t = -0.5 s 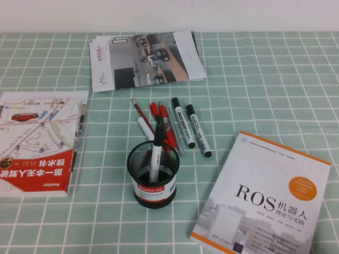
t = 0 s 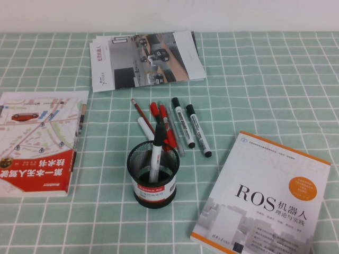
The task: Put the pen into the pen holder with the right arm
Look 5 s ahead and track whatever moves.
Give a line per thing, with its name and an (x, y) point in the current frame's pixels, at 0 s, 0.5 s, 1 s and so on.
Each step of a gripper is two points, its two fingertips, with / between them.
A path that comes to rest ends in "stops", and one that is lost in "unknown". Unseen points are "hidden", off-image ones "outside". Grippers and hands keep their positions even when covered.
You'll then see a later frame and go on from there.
white marker with black cap and black lettering: (199, 131) (199, 131) (199, 131) (199, 131) (199, 131) (199, 131) (200, 131) (203, 130) (214, 125) (197, 101) (161, 113)
robot's right gripper: outside outside outside outside (252, 125)/(252, 125) (195, 113)/(198, 113) (192, 123)/(204, 120) (197, 122)/(203, 121) (207, 102)/(213, 100) (193, 81)/(200, 79) (145, 105)/(152, 100)

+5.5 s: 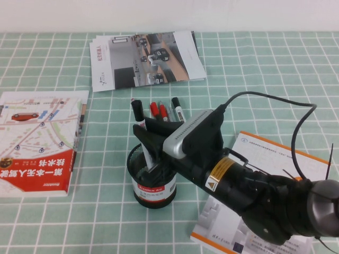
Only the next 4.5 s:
white marker with black cap and black lettering: (145, 139) (154, 159) (157, 160) stops
robot's right gripper: (138, 128)/(144, 124) (133, 138)/(150, 124) (182, 136)/(183, 135) (252, 197)/(252, 197) (297, 186)/(297, 186) outside outside outside outside unknown

